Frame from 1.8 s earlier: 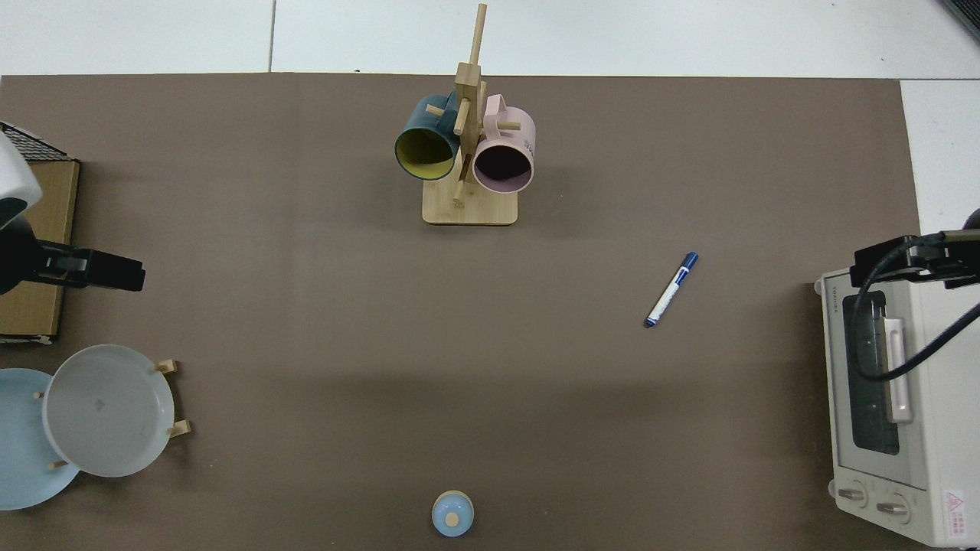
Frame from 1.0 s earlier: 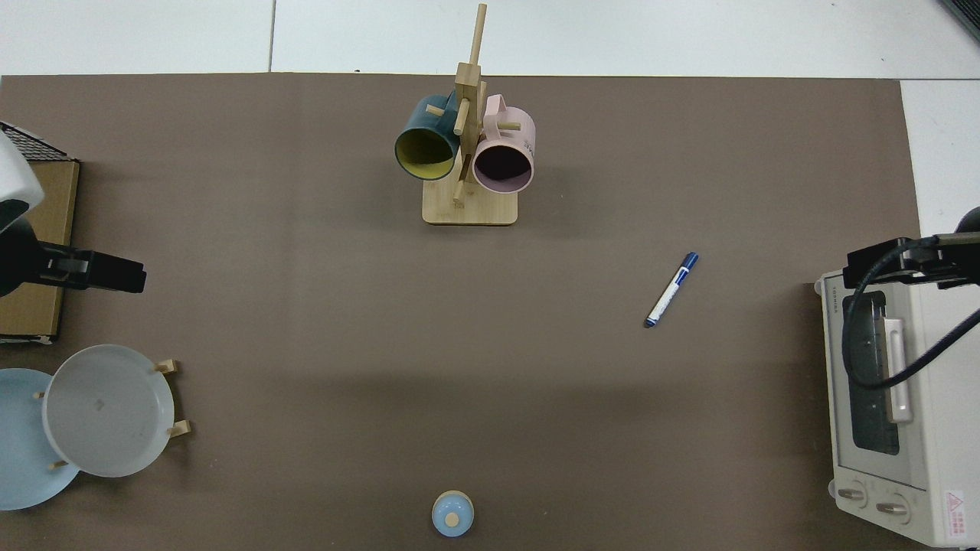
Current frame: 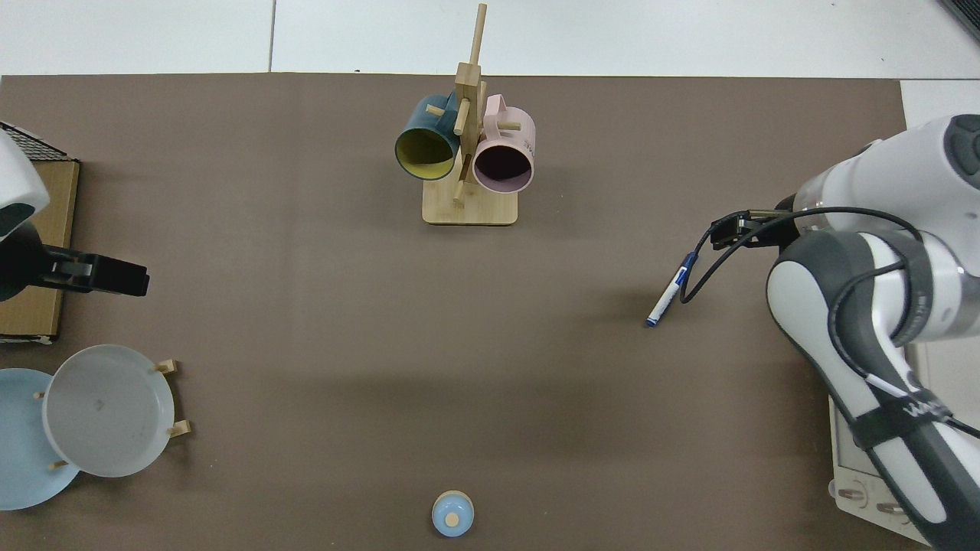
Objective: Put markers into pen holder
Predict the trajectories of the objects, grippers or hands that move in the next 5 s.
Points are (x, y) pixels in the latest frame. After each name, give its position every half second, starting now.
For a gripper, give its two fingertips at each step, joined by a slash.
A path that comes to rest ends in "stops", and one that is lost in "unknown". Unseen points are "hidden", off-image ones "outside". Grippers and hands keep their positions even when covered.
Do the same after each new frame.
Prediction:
blue and white marker: (672, 289) (672, 289) (672, 289) (674, 294) (673, 299) (656, 286) (609, 279) (583, 327) (548, 342) (504, 339) (453, 327)
left gripper: (115, 282)/(115, 272) (117, 285)/(117, 276) (119, 290)/(119, 280) (120, 292)/(120, 283) (123, 292)/(123, 283) (135, 286)/(135, 277) (136, 289)/(138, 280) (139, 289)/(140, 280) (141, 294)/(143, 284) (161, 303)/(165, 292) (197, 312)/(205, 292)
right gripper: (738, 231)/(744, 248) (706, 243)/(720, 259) (684, 254)/(702, 266) (683, 260)/(696, 268) (684, 264)/(693, 269) (665, 251)/(675, 255) (620, 240)/(630, 245) (577, 284)/(588, 285) (546, 297)/(557, 298) (519, 294)/(529, 299) (492, 297)/(498, 306)

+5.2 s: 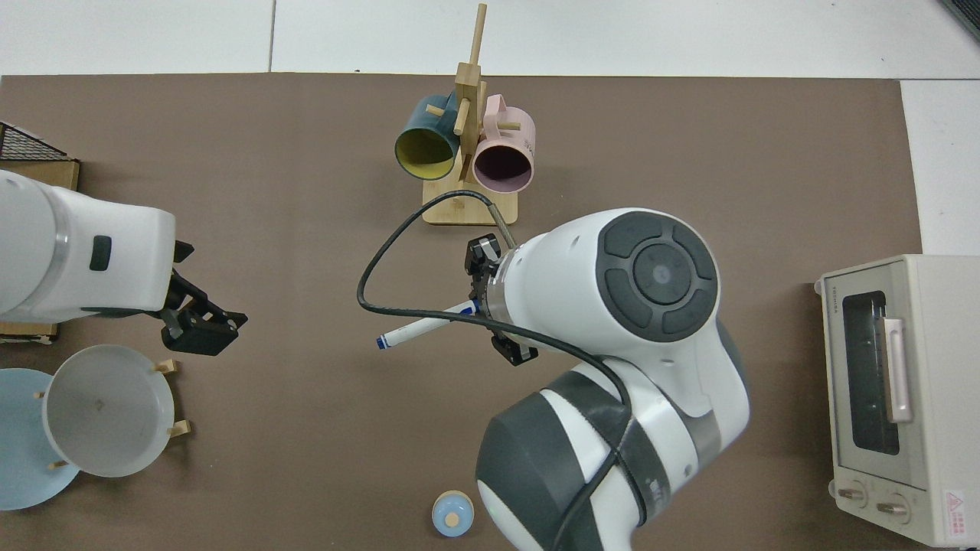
blue and white marker: (435, 323) (429, 335) (413, 343) (403, 346) (403, 346) (403, 346) (404, 346) (404, 346) (398, 339) (359, 325) (296, 313)
left gripper: (210, 315)/(219, 291) (266, 326)/(272, 281) (317, 350)/(319, 298) (350, 366)/(349, 321) (369, 363)/(367, 334) (378, 359)/(375, 343) (377, 357)/(374, 346) (377, 357)/(374, 346) (367, 351)/(364, 340) (326, 339)/(323, 328) (263, 329)/(260, 318)
right gripper: (482, 298)/(487, 309) (478, 316)/(481, 327) (464, 326)/(467, 336) (455, 328)/(458, 338) (454, 328)/(457, 338) (453, 328)/(456, 338) (455, 323)/(459, 342) (455, 312)/(464, 352) (508, 276)/(524, 324) (601, 236)/(621, 279) (700, 215)/(714, 245)

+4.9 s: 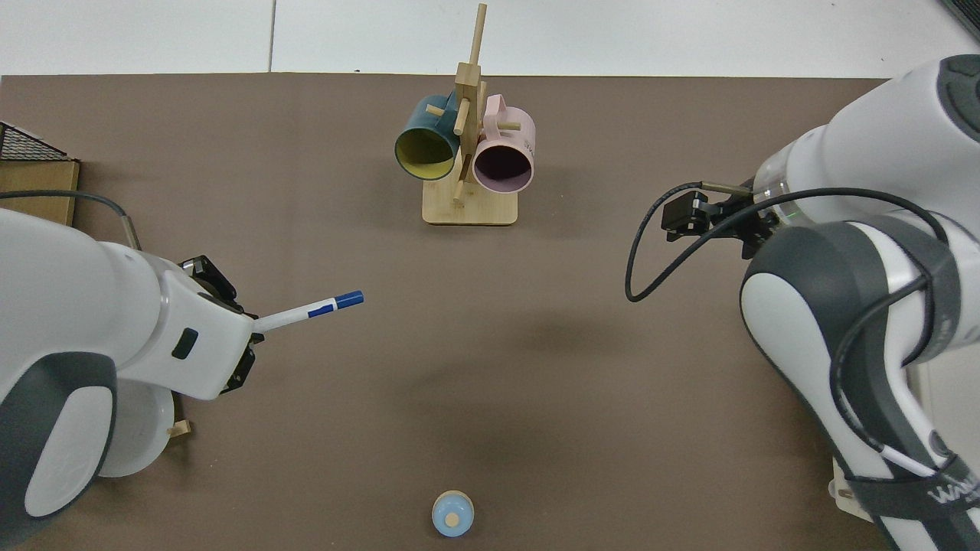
blue and white marker: (305, 314) (227, 309) (142, 314) hidden hidden hidden hidden hidden hidden hidden hidden
left gripper: (271, 329)/(268, 318) (195, 325)/(192, 314) (113, 328)/(110, 317) outside outside outside outside outside outside outside outside
right gripper: (695, 213)/(710, 245) (738, 232)/(744, 250) (769, 246)/(771, 259) (793, 244)/(795, 255) (805, 243)/(807, 254) (816, 249)/(818, 260) (846, 256)/(847, 266) (863, 259)/(863, 269) stops

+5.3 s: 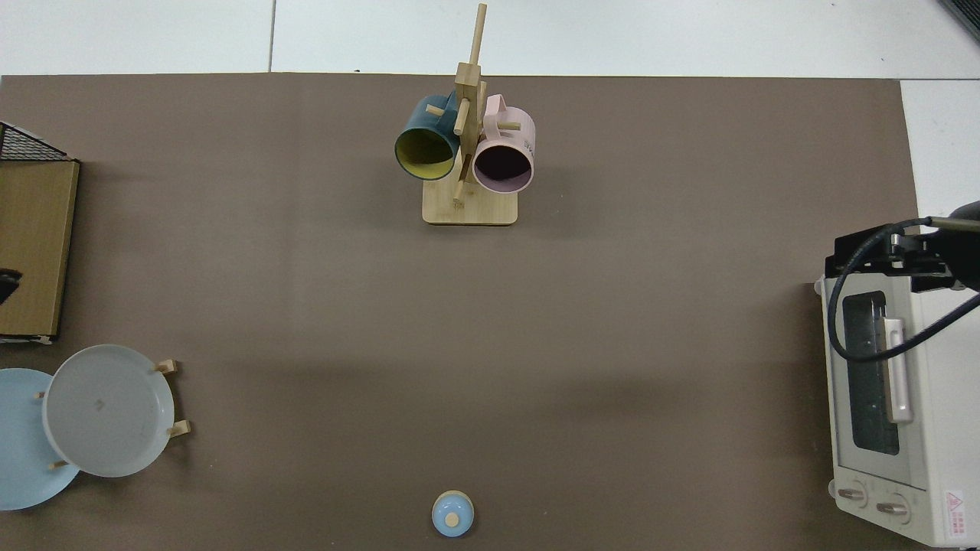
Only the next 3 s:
left gripper: (8, 285)/(11, 275) (99, 265)/(100, 256) (124, 273)/(125, 264) (141, 278)/(141, 269) stops

